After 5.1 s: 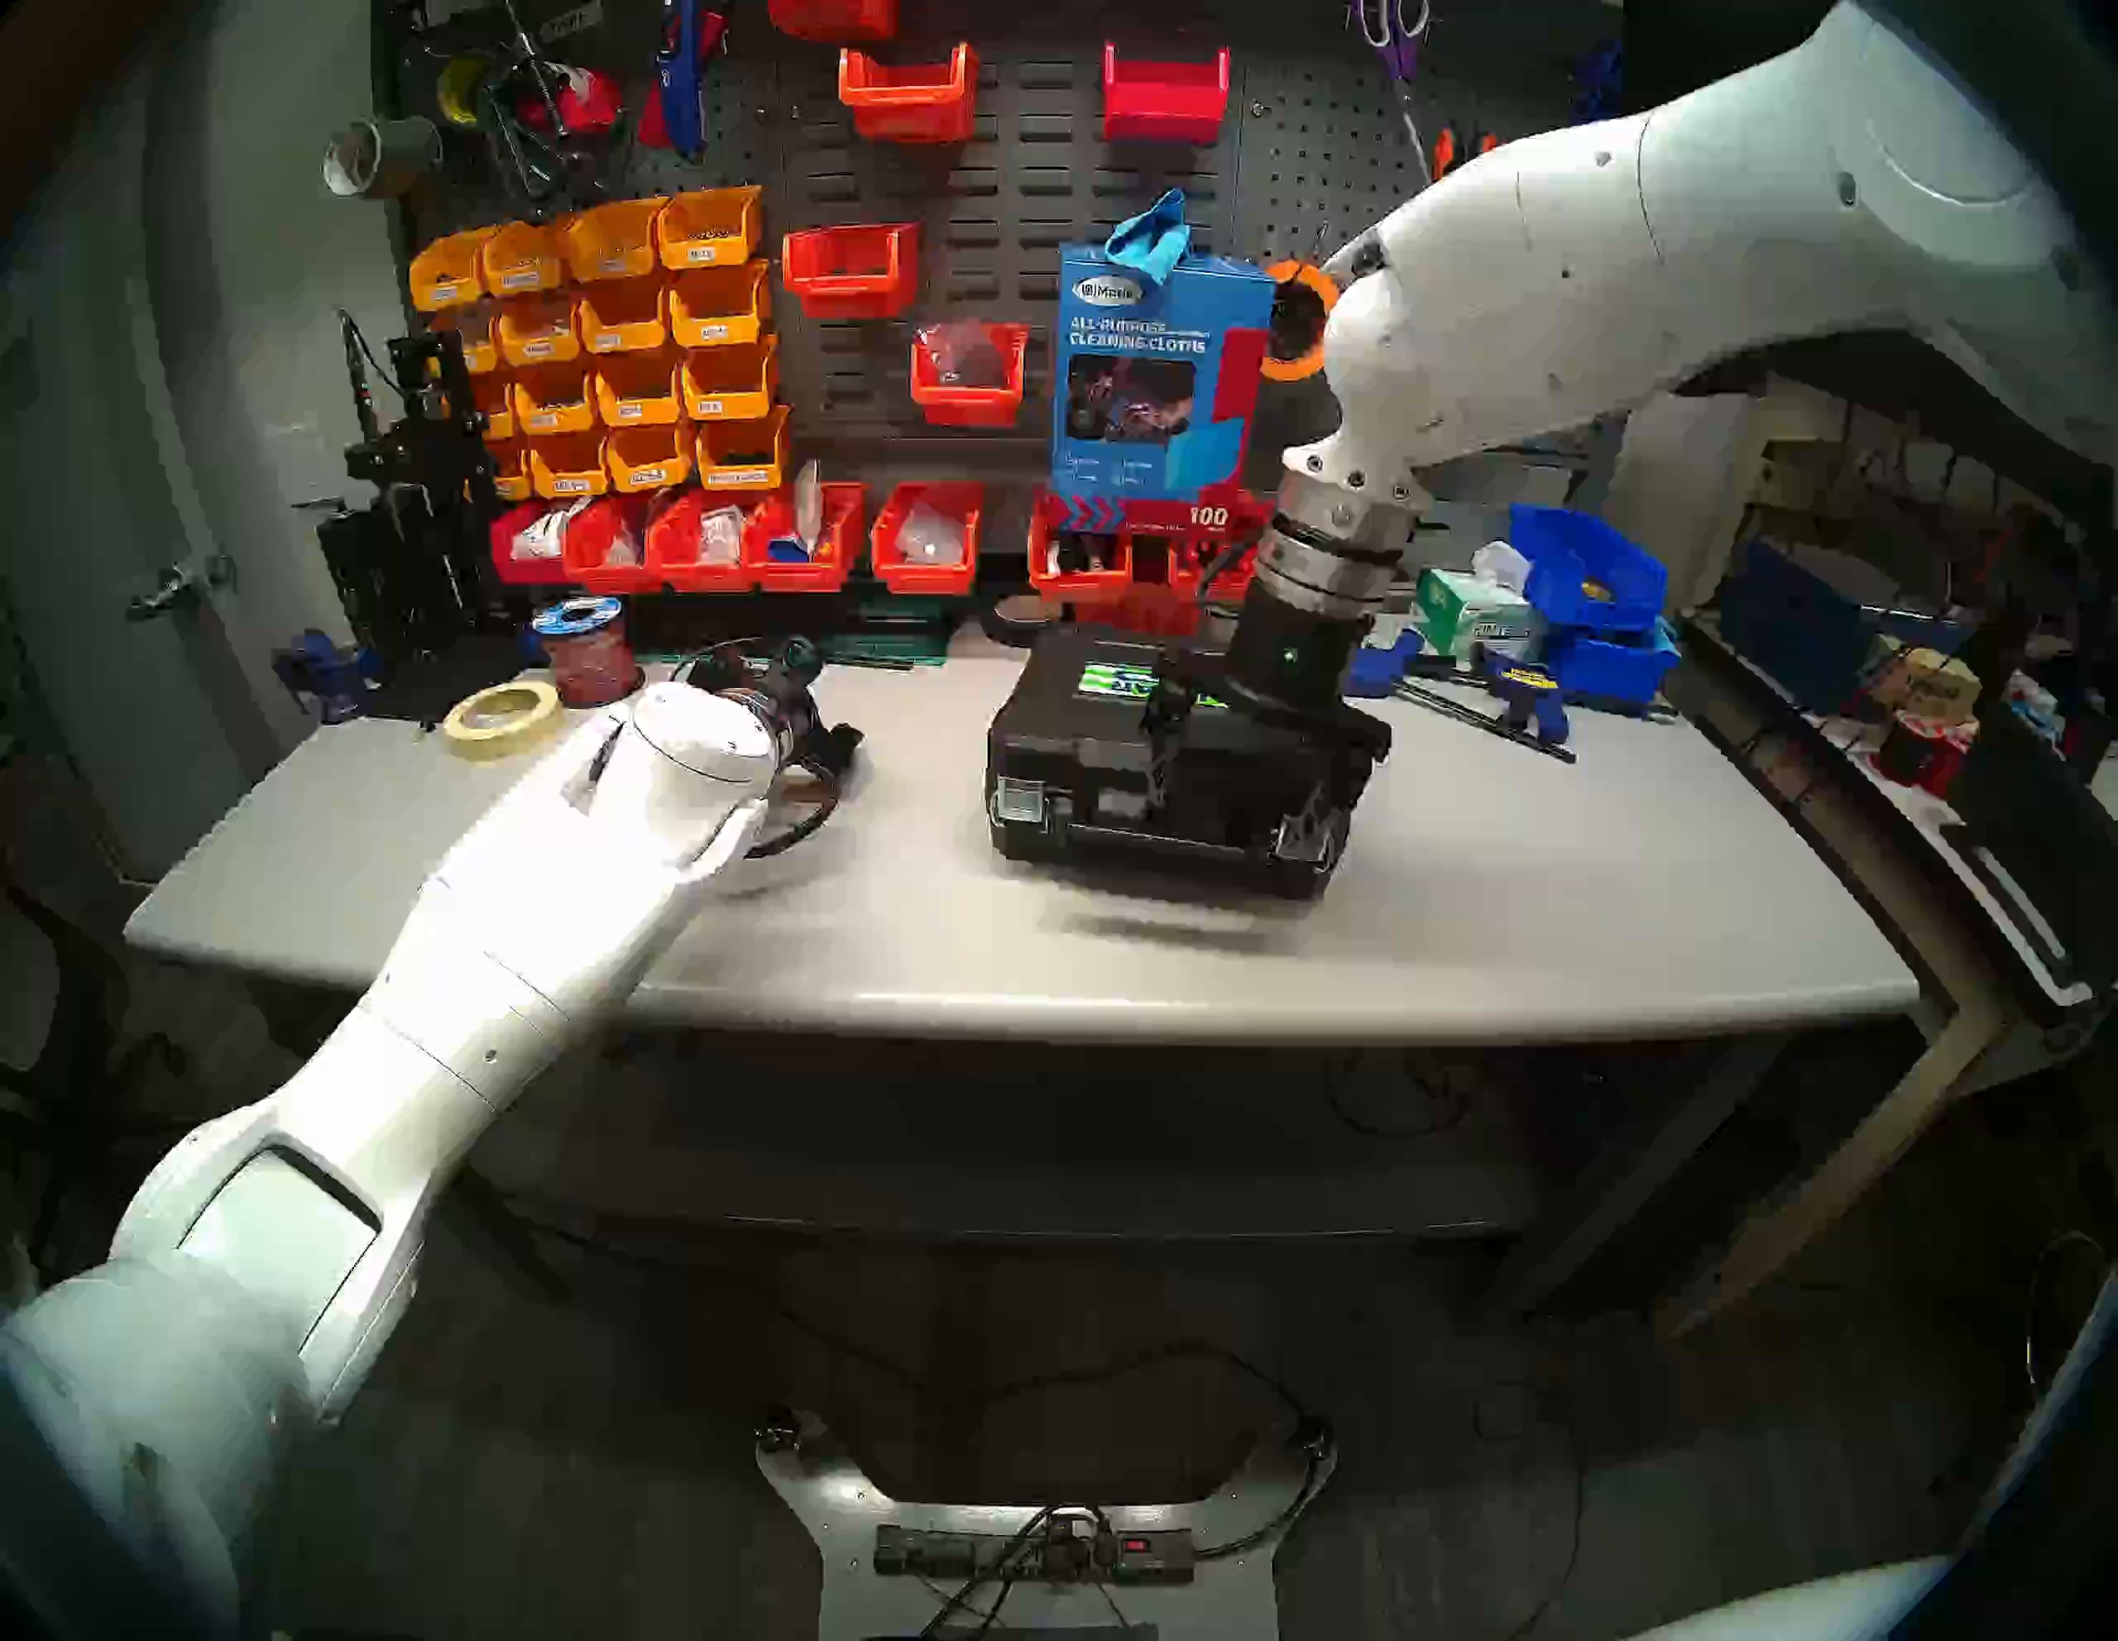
robot's right gripper: [1298, 800]/[1186, 755] [1354, 765]/[1246, 711] [1412, 799]/[1319, 725] [1366, 775]/[1292, 696] [1391, 790]/[1352, 723] [1394, 804]/[1362, 735] [1381, 785]/[1353, 707] [1402, 818]/[1370, 736] [1409, 839]/[1381, 763] [1416, 854]/[1395, 788] [1472, 852]/[1453, 780]

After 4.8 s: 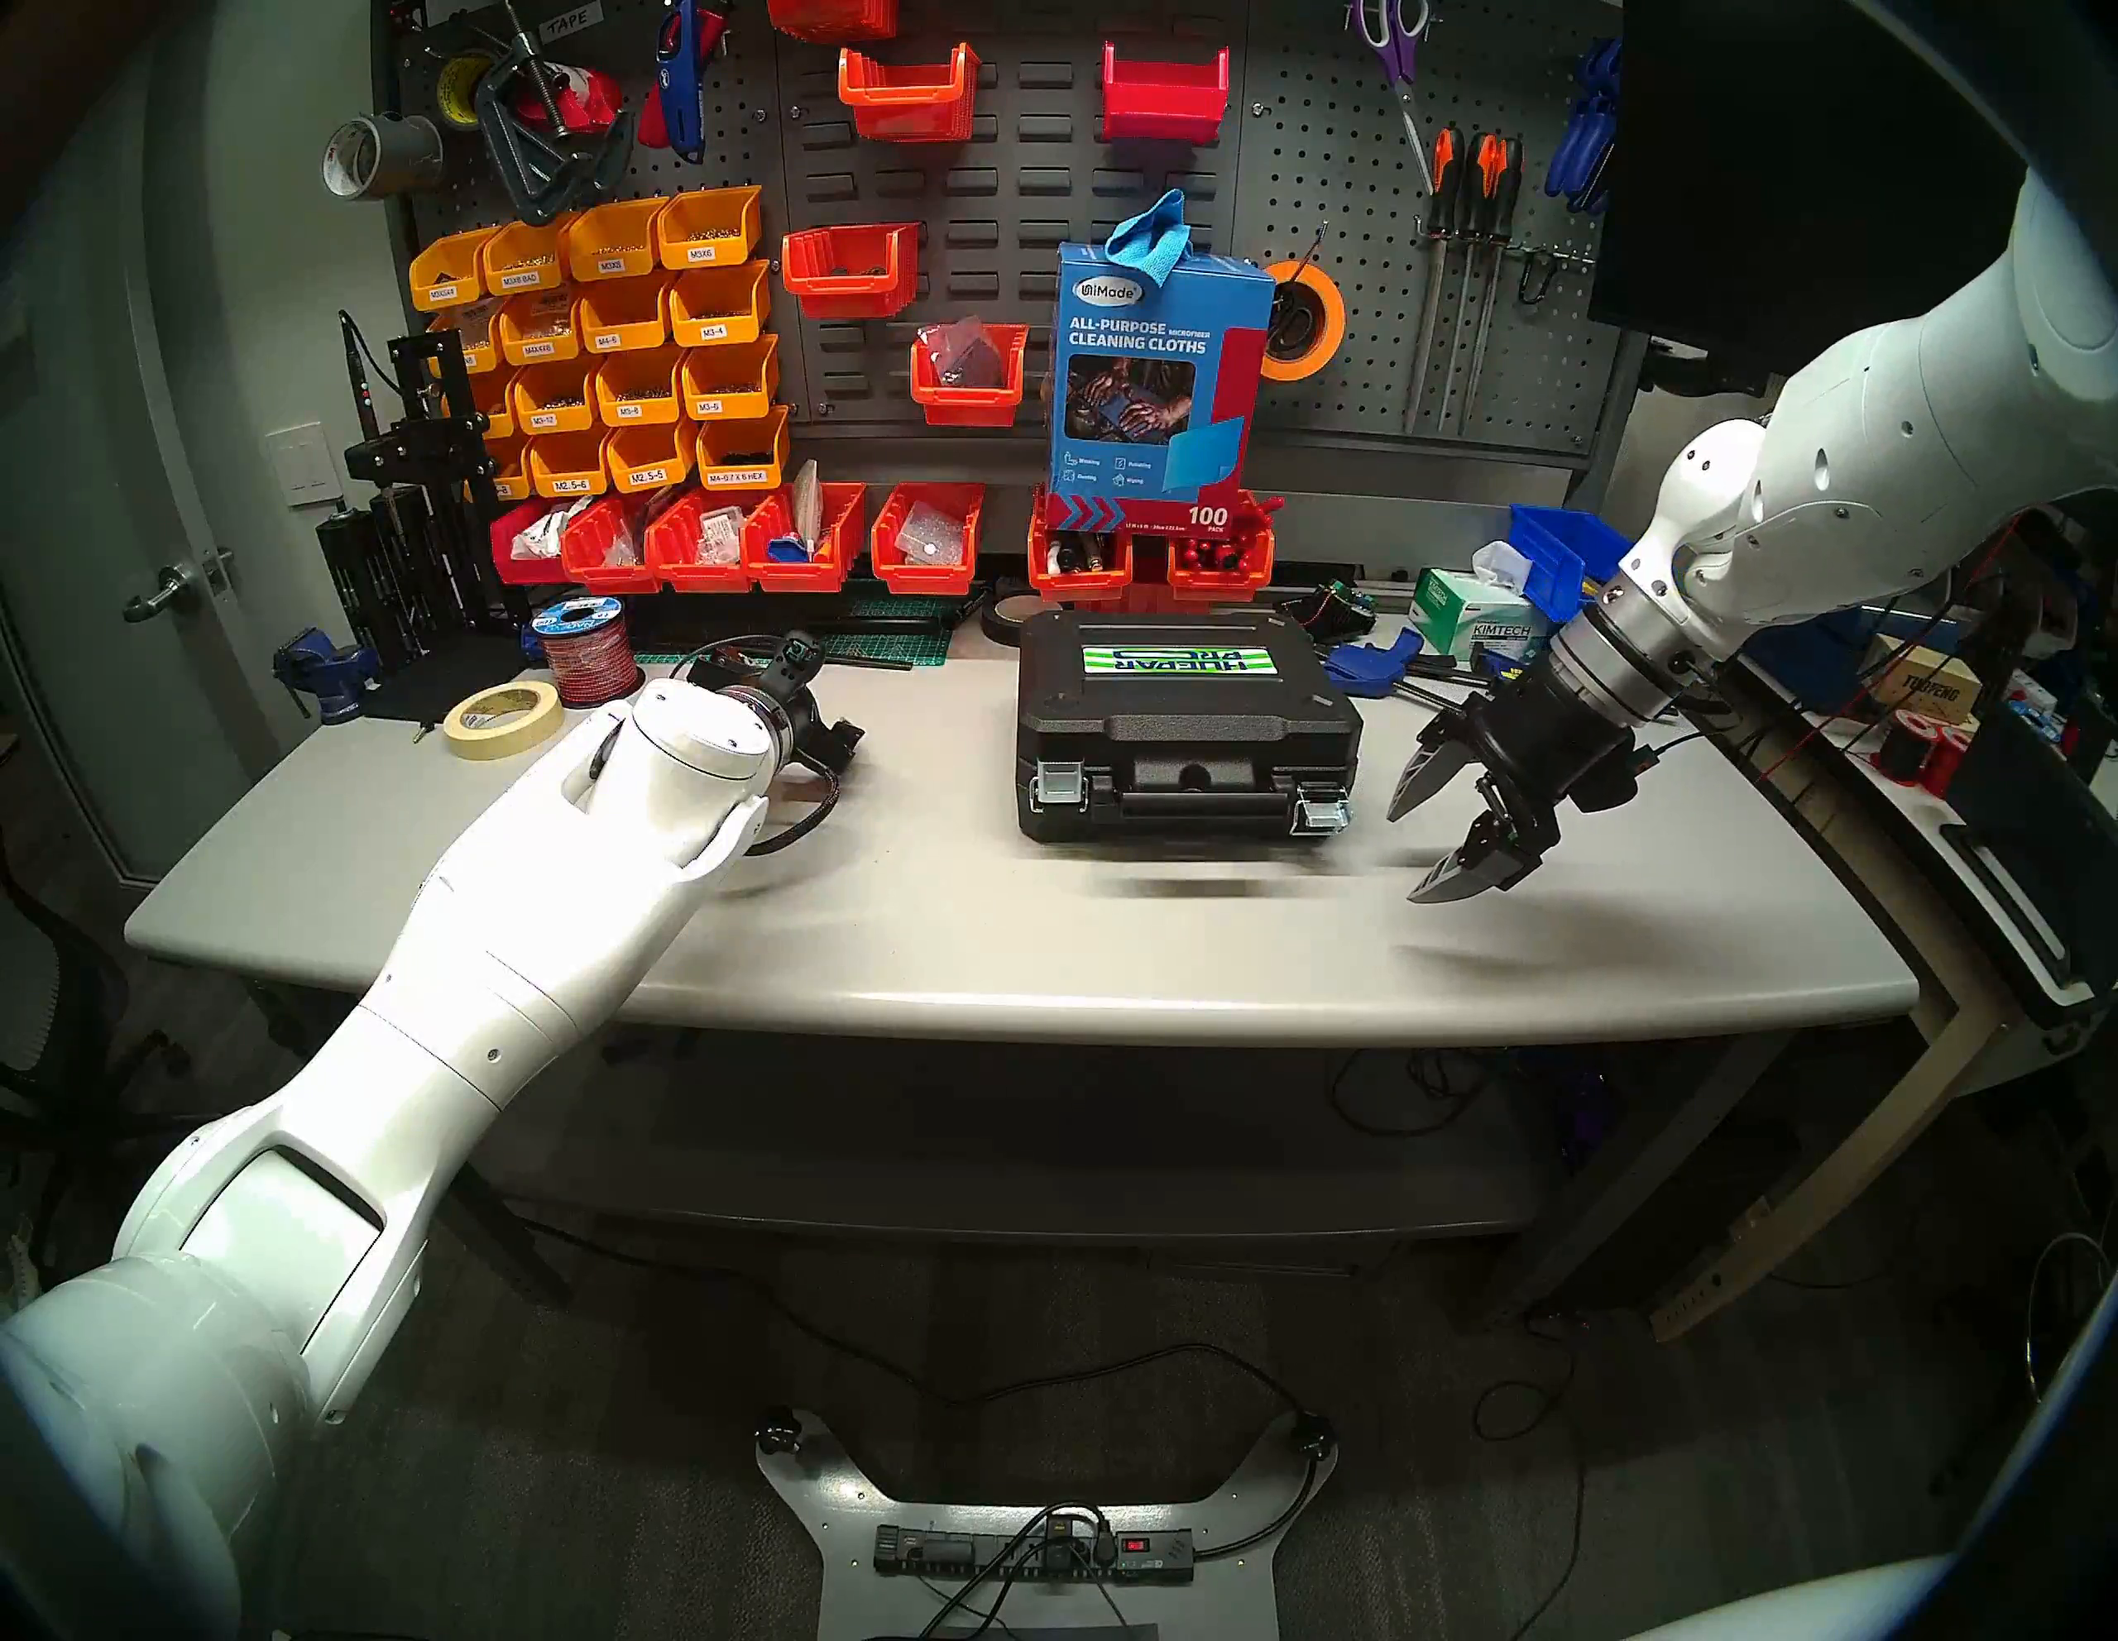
robot's left gripper: [755, 669]/[830, 718] [755, 669]/[830, 718] [797, 647]/[868, 705] [908, 605]/[962, 694] [935, 611]/[966, 721] [986, 692]/[988, 811] [1005, 767]/[990, 879] [1021, 719]/[1016, 828] [1038, 753]/[1030, 861] [1039, 736]/[1034, 846] [1022, 711]/[1022, 824]

